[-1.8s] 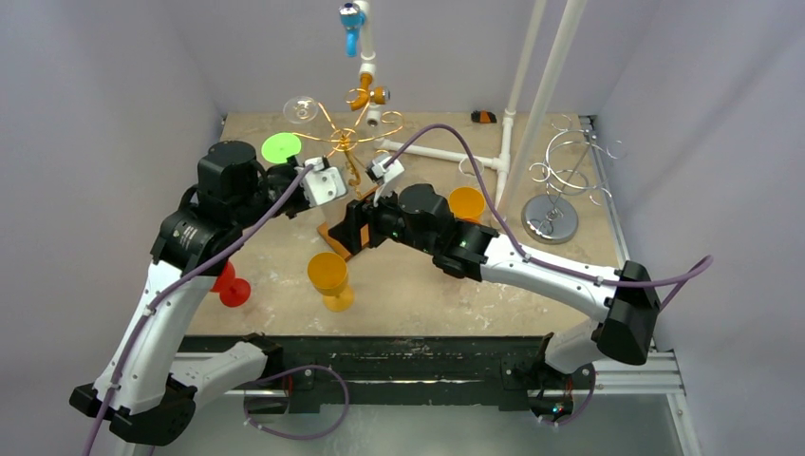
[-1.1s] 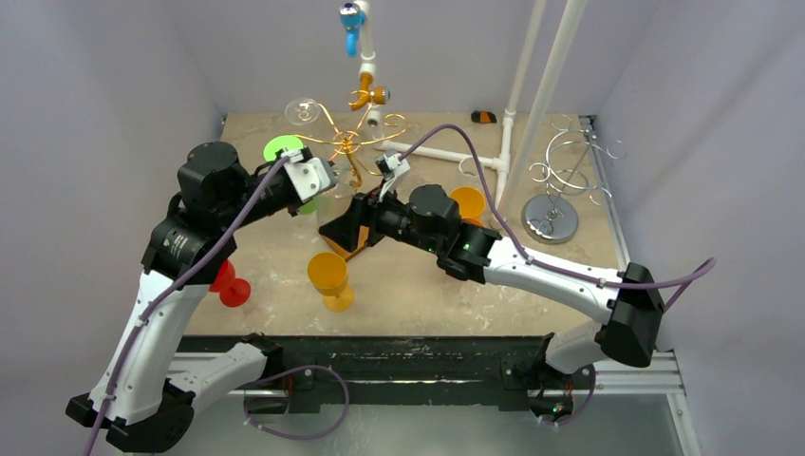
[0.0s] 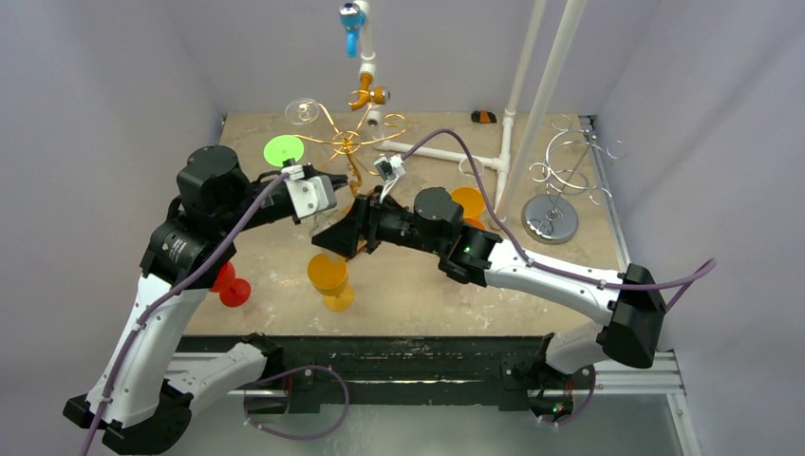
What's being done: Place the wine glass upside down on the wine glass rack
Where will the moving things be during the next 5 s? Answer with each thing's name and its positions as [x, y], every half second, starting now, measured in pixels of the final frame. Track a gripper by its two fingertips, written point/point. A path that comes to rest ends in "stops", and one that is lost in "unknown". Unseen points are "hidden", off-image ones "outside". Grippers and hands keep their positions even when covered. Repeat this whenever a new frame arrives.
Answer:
clear wine glass: [321, 219] [326, 214] [361, 190] [361, 191] [359, 193] [351, 196] [347, 197] [349, 200] [357, 196] stops
robot's left gripper: [347, 178]/[348, 181] [342, 169]/[347, 183] [324, 160]/[344, 199] [344, 179]/[348, 187] [341, 172]/[342, 176] [339, 179]/[340, 183] [336, 179]/[337, 184] [335, 172]/[338, 189] [321, 131]/[346, 184] [310, 132]/[340, 180] [301, 132]/[330, 170]
robot's right gripper: [314, 237]/[331, 227] [322, 234]/[338, 225] [360, 201]/[376, 189] [355, 205]/[372, 194] [348, 204]/[365, 193] [336, 220]/[355, 203] [342, 228]/[358, 211] [339, 229]/[354, 213] [356, 233]/[377, 219] [353, 216]/[376, 198] [349, 223]/[372, 202]

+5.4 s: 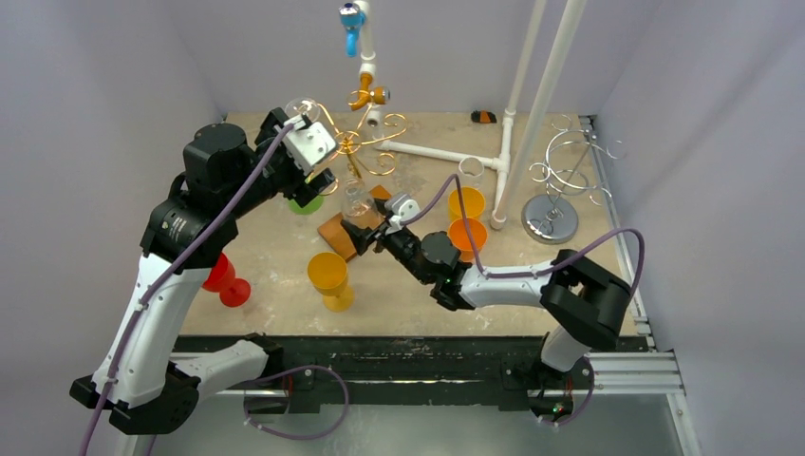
clear wine glass: [357, 202] [352, 192] [345, 185] [338, 180] [333, 182] [327, 186] [325, 192] [326, 195] stops
robot's right gripper: [343, 219]/[368, 198] [337, 206]/[364, 185] [329, 198]/[356, 178] [323, 199]/[350, 179] [311, 204]/[336, 181] [309, 206]/[333, 182] [313, 212]/[336, 187] [311, 215]/[333, 188] [319, 212]/[343, 187] [320, 212]/[346, 186] [324, 212]/[355, 182]

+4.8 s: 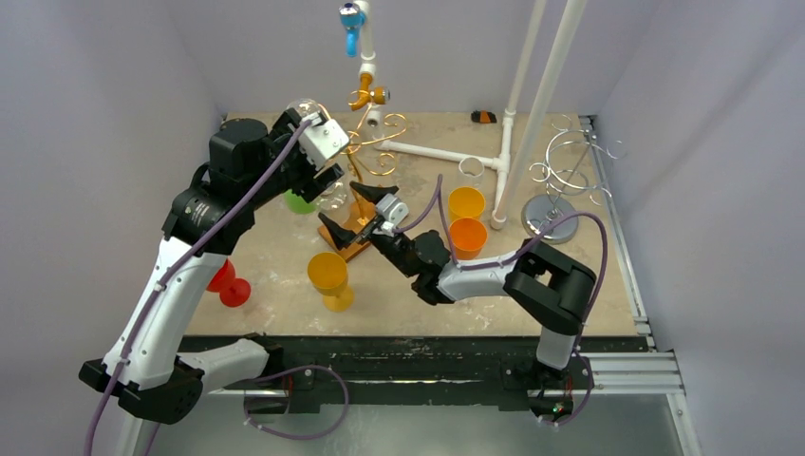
clear wine glass: [332, 198] [331, 200] [330, 204] [330, 204] [330, 204] [331, 204] [327, 200] [303, 175] [295, 168] stops
green wine glass: [292, 178] [292, 178] [292, 178] [292, 178] [292, 178] [294, 178] [294, 175] [294, 158] [296, 147] stops
second clear wine glass: [311, 134] [311, 134] hidden hidden hidden hidden hidden hidden [323, 112] stops
robot's left gripper: [306, 136]/[332, 167] [311, 134]/[337, 165] [321, 128]/[345, 152] [331, 134]/[350, 152] [334, 132]/[353, 150] [338, 133]/[353, 145] [342, 135]/[352, 143] [332, 128]/[341, 135] [329, 126]/[339, 134] stops
robot's right gripper: [320, 213]/[351, 183] [343, 207]/[375, 176] [387, 136]/[422, 128] [399, 123]/[422, 120] [404, 118]/[412, 117] [408, 121]/[411, 121] [407, 123]/[410, 123] [399, 130]/[402, 130] [393, 136]/[396, 136] [372, 179]/[375, 178] [377, 171]/[390, 169]

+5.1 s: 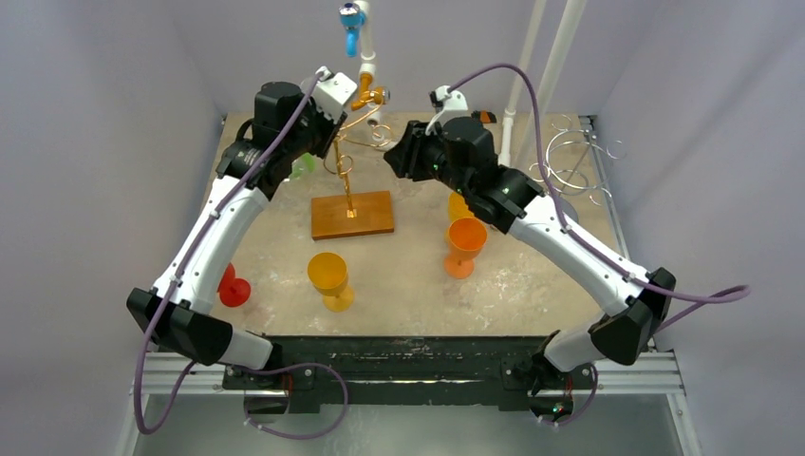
clear wine glass: [293, 166] [293, 166] [293, 166] [291, 168] [286, 177] [283, 180] [288, 169] [291, 165] [294, 164] stops
green wine glass: [297, 144] [297, 144] [297, 144] [295, 144] [291, 150] [289, 152] [296, 144] [298, 142] [299, 140] [303, 135] [307, 127]
second clear wine glass: [323, 112] hidden hidden hidden hidden hidden hidden hidden hidden [340, 111] [347, 112]
robot's left gripper: [325, 123]/[335, 130] [323, 122]/[333, 130] [327, 125]/[344, 137] [329, 124]/[341, 132] [322, 121]/[334, 129] [326, 123]/[336, 130] [329, 119]/[349, 133] [326, 135]/[340, 144] [332, 140]/[339, 145] stops
robot's right gripper: [386, 154]/[401, 153] [386, 132]/[403, 131] [387, 137]/[393, 136] [387, 137]/[392, 137] [371, 145]/[376, 145] [375, 149]/[380, 149] [383, 140]/[388, 141] [384, 141]/[388, 142] [387, 146]/[392, 147] [386, 154]/[390, 155] [377, 166]/[384, 167]

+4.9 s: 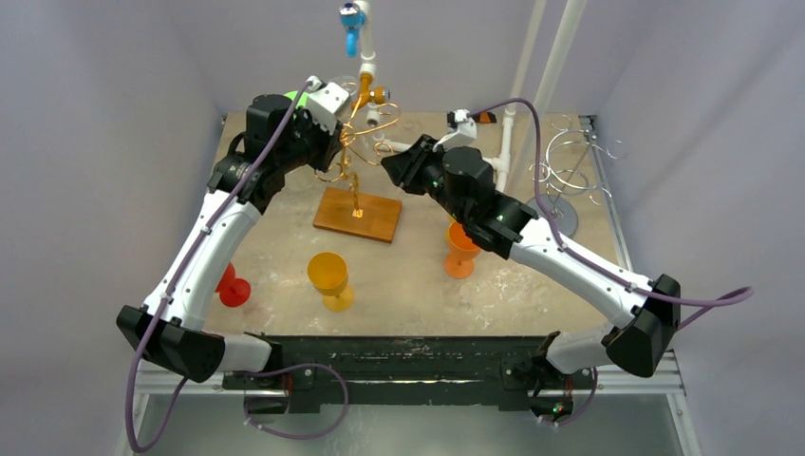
yellow wine glass: [331, 280] [331, 280] [331, 280] [331, 280] [331, 280] [331, 280] [331, 280] [333, 282] [348, 246] [363, 208] [380, 172]
robot's left gripper: [336, 140]/[342, 144] [335, 136]/[341, 140] [335, 136]/[341, 140] [334, 136]/[339, 139] [333, 135]/[338, 139] [327, 134]/[339, 143] [311, 116]/[333, 132] [299, 121]/[325, 142] [293, 120]/[323, 143] [308, 129]/[337, 159] [322, 145]/[345, 174]
robot's right gripper: [382, 163]/[389, 164] [367, 190]/[386, 190] [396, 140]/[417, 142] [391, 149]/[396, 149] [381, 159]/[382, 159] [377, 175]/[389, 176] [350, 221]/[367, 217] [342, 277]/[355, 270] [355, 256]/[356, 256] [400, 178]/[401, 177] [419, 156]/[420, 155]

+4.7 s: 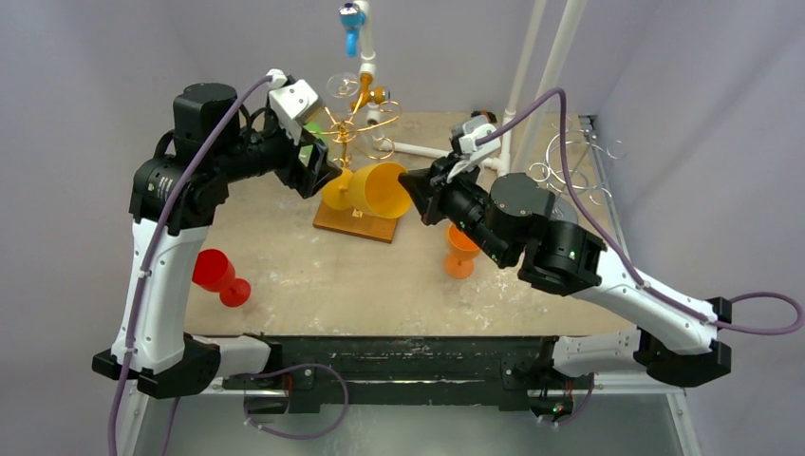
yellow wine glass: [370, 190] [380, 164] [377, 150] [366, 170] [354, 185] [341, 189] [337, 192] [352, 189] [362, 183] [356, 181] [348, 183]
robot's left gripper: [316, 138]/[342, 169] [326, 151]/[347, 176] [330, 142]/[346, 158] [338, 142]/[340, 144] [319, 131]/[321, 134] [311, 131]/[313, 135] [317, 136]/[319, 140] [312, 111]/[337, 166] [297, 117]/[329, 161] [286, 108]/[327, 147] [275, 107]/[320, 141]
robot's right gripper: [404, 172]/[405, 171] [425, 143]/[426, 142] [419, 143]/[420, 142] [409, 163]/[418, 158] [388, 208]/[422, 172] [340, 227]/[367, 192] [337, 229]/[361, 197] [346, 223]/[367, 202] [362, 214]/[385, 195] [355, 210]/[378, 192] [347, 211]/[370, 194]

